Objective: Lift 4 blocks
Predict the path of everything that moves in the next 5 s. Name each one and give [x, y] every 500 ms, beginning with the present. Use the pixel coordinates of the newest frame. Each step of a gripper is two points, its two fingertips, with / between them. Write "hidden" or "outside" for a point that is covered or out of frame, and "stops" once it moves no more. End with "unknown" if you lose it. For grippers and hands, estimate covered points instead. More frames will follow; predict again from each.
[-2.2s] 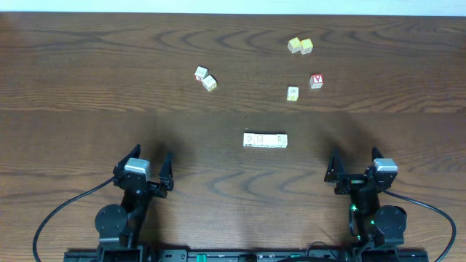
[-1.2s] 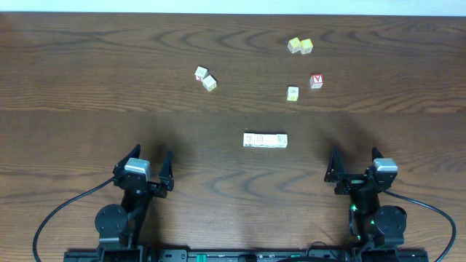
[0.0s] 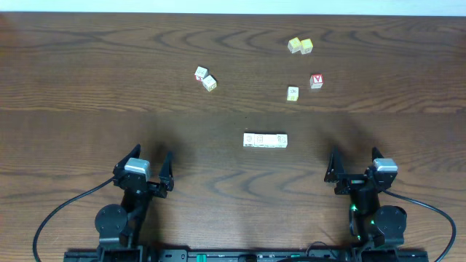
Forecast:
robot's right gripper: [334, 149]/[371, 149] [334, 149]/[371, 149] [334, 149]/[371, 149] [334, 149]/[371, 149] [334, 149]/[373, 149] [334, 149]/[373, 149] [336, 144]/[374, 141] [339, 144]/[382, 136] [346, 134]/[394, 125] [336, 119]/[381, 109] [327, 129]/[368, 119]

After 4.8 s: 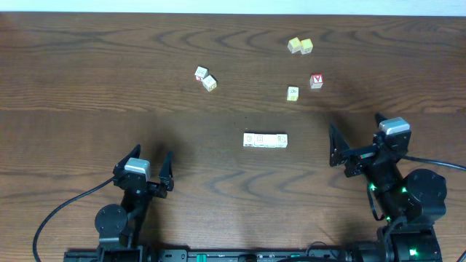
robot's left gripper: [141, 147]/[169, 152] [151, 144]/[179, 154] [166, 147]/[191, 162] [174, 120]/[196, 134] [144, 114]/[173, 116] [125, 125]/[156, 118] [163, 118]/[189, 114] [192, 136]/[219, 134] [204, 150]/[231, 150] [212, 158]/[219, 158] [219, 163]/[225, 163]
robot's right gripper: [330, 125]/[373, 115] [327, 129]/[368, 119] [329, 125]/[370, 115] [325, 123]/[365, 115] [325, 111]/[364, 105] [316, 124]/[351, 118] [309, 110]/[341, 108] [316, 112]/[329, 113] [294, 134]/[297, 134] [282, 149]/[282, 149] [272, 158]/[272, 158]

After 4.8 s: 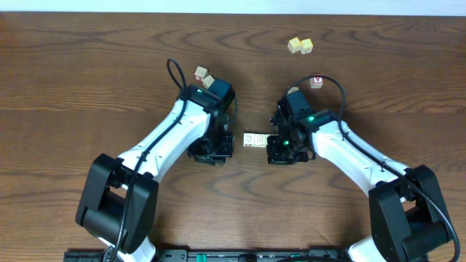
white block with green side: [271, 140] hidden hidden [316, 144] [316, 144] [316, 144] [308, 144] [293, 143] stops
robot's left gripper: [216, 164]/[222, 164] [213, 159]/[219, 159] [212, 158]/[218, 157] [212, 159]/[218, 159] [245, 156]/[255, 157] [245, 163]/[255, 163] [215, 141]/[226, 138] [204, 141]/[220, 138] [258, 158]/[261, 158] [233, 147]/[236, 146] [189, 142]/[215, 135]
robot's right gripper: [270, 160]/[270, 160] [269, 161]/[269, 161] [269, 134]/[269, 134] [314, 131]/[316, 131] [273, 122]/[297, 126] [314, 133]/[339, 142] [299, 136]/[321, 141] [281, 134]/[305, 137] [289, 126]/[312, 128] [290, 126]/[314, 127] [286, 121]/[316, 123]

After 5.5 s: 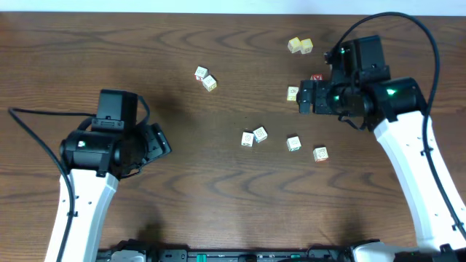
robot's left gripper: [133, 159]/[162, 144] [130, 161]/[158, 145] [153, 161]/[177, 148] [168, 161]/[194, 154] [197, 172]/[223, 169] [201, 177]/[227, 173] [207, 181]/[234, 180] [189, 161]/[216, 156] [188, 160]/[215, 155] [169, 154]/[195, 145] [155, 156]/[180, 144]
robot's right gripper: [299, 97]/[336, 99] [297, 97]/[334, 99] [286, 96]/[322, 97] [295, 95]/[333, 97] [334, 87]/[374, 99] [357, 89]/[398, 104] [374, 102]/[413, 121] [353, 112]/[390, 128] [348, 107]/[383, 125] [379, 104]/[418, 125] [371, 98]/[407, 120]

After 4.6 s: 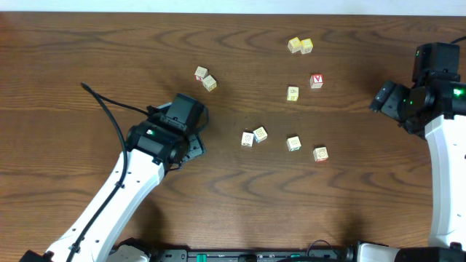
robot's left gripper: [167, 154]/[192, 143] [149, 157]/[174, 145] [151, 159]/[176, 148] [153, 162]/[178, 151] [168, 157]/[193, 150] [180, 155]/[205, 150] [183, 153]/[207, 147] [183, 153]/[207, 147] [184, 150]/[208, 145] [187, 135]/[209, 130] [179, 129]/[198, 123]
robot's right gripper: [381, 103]/[420, 125] [368, 98]/[403, 120] [357, 96]/[390, 118] [350, 96]/[381, 118] [352, 98]/[386, 118] [356, 106]/[390, 125] [353, 104]/[386, 122] [352, 104]/[385, 122] [352, 102]/[385, 120] [352, 102]/[385, 119] [324, 113]/[357, 126]

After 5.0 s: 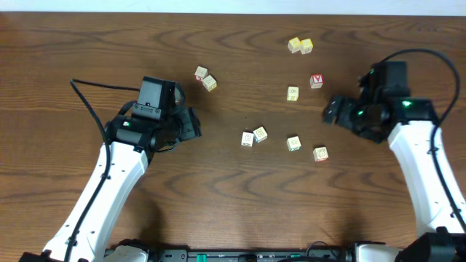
white block with oval mark: [248, 139] hidden hidden hidden hidden hidden hidden hidden [229, 144] stops
robot's left gripper: [179, 129]/[198, 123] [211, 137]/[228, 133] [238, 143]/[256, 146] [232, 135]/[252, 145] [237, 136]/[256, 145] [238, 138]/[249, 142] [228, 143]/[238, 143] [223, 145]/[237, 146] [204, 113]/[229, 112] [127, 145]/[155, 131] [126, 149]/[154, 134]
robot's right gripper: [324, 113]/[357, 126] [312, 123]/[342, 133] [311, 120]/[342, 129] [311, 123]/[342, 132] [311, 123]/[342, 133] [311, 124]/[343, 134] [311, 124]/[343, 134] [311, 126]/[343, 135] [287, 115]/[321, 117] [246, 138]/[278, 127] [250, 141]/[269, 132]

